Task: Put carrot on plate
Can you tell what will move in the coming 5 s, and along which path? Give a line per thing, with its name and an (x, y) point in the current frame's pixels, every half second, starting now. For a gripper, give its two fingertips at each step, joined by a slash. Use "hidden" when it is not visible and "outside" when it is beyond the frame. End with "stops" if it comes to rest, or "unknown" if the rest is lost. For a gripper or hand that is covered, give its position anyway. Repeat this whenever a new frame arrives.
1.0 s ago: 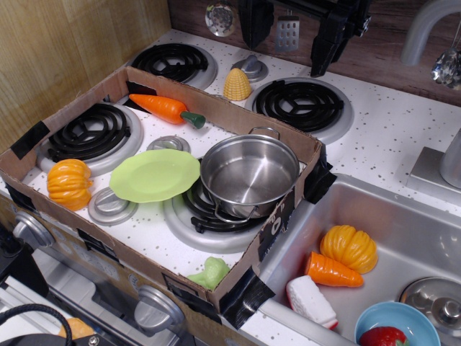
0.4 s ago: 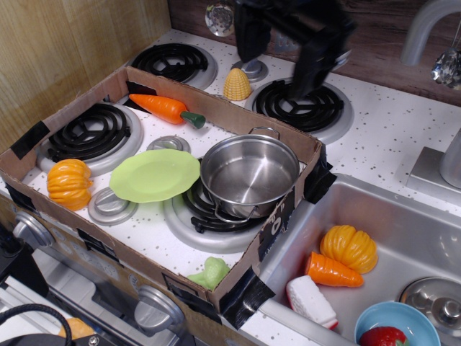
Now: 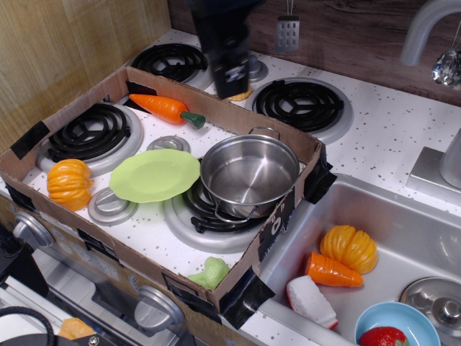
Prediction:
orange toy carrot with green stem: (167, 110) (167, 110) (167, 110) (167, 110) (167, 110) (165, 112) (158, 121) (148, 116) (130, 81) (124, 124) (139, 145)
black robot gripper: (223, 61)/(228, 97) (199, 68)/(191, 108) (182, 75)/(166, 115) (177, 81)/(160, 120) (173, 88)/(154, 126) (169, 97)/(149, 133) (171, 113)/(149, 140) (165, 113)/(150, 134) (149, 81)/(135, 103) (146, 122)/(132, 146) (159, 142)/(147, 166)

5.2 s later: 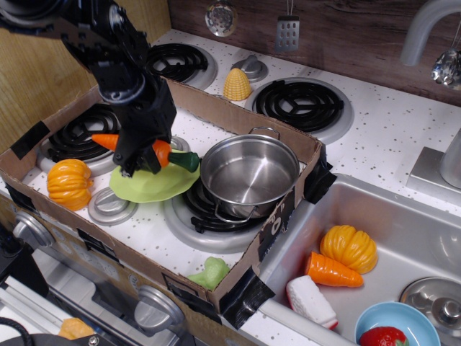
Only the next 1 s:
orange toy carrot with green stem: (147, 151) (152, 167) (163, 159)
black robot gripper: (166, 149)/(154, 172) (170, 167)/(160, 192) (174, 147)/(160, 189)

